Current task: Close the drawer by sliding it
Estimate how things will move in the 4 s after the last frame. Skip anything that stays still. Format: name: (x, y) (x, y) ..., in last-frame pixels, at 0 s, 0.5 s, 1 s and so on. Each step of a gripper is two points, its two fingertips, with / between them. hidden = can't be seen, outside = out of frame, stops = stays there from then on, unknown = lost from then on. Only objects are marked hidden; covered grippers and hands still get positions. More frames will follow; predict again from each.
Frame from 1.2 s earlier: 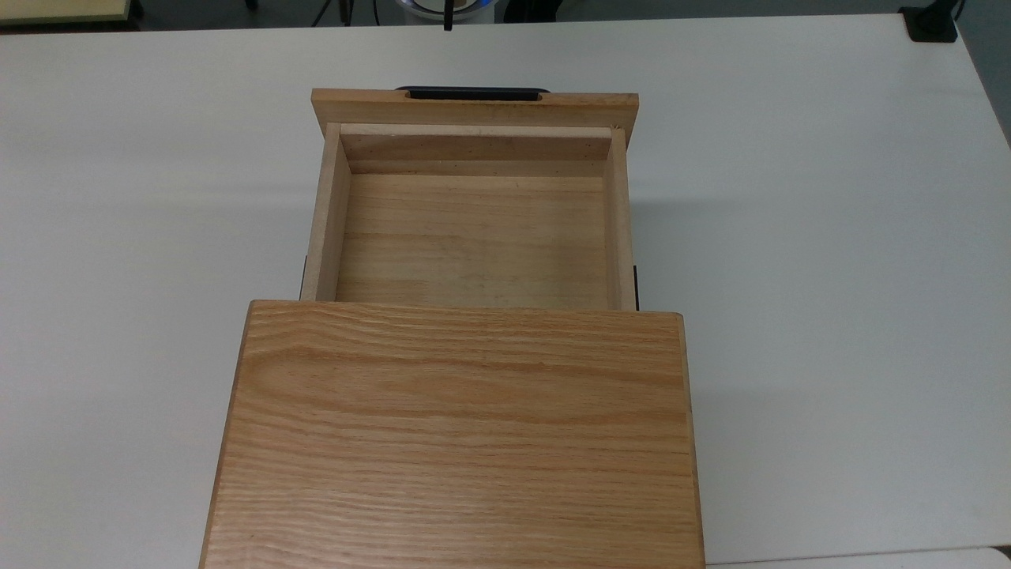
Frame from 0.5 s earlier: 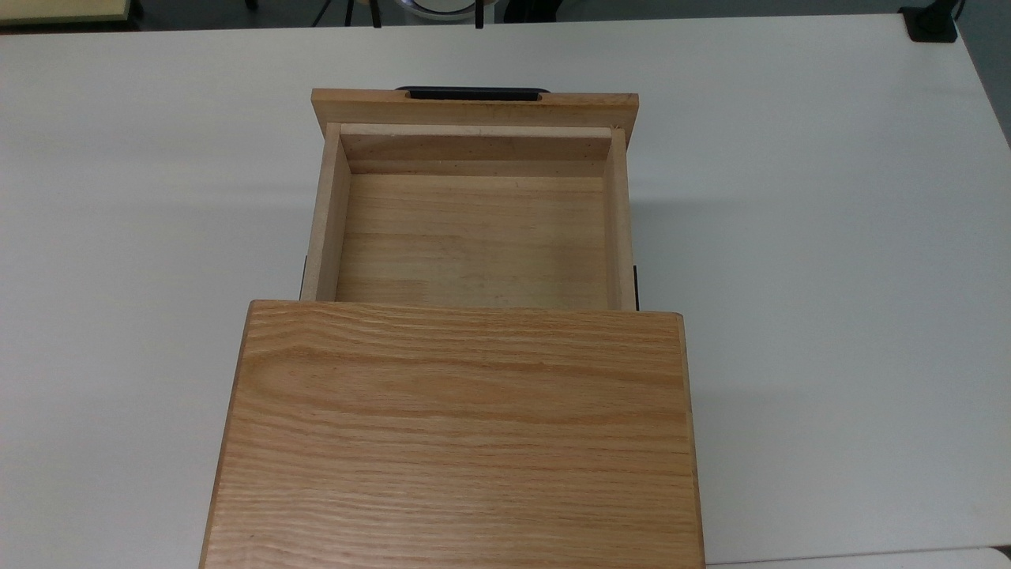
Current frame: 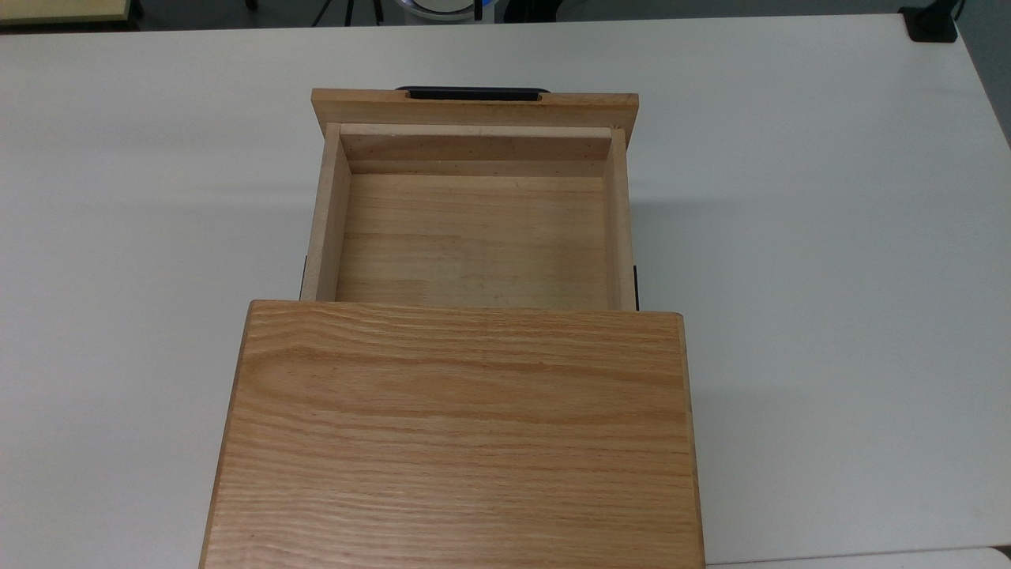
wooden drawer with black handle: (472, 218) (472, 218) (472, 219) (469, 276) (464, 375) (460, 425) (460, 433) stops
gripper: (387, 21)/(475, 20) (422, 38)/(447, 40) (451, 100)/(456, 101) (457, 155)/(462, 156) (429, 254)/(438, 256) (412, 308)/(420, 311) (410, 298)/(419, 302) (447, 135)/(456, 138) (455, 8)/(474, 11)

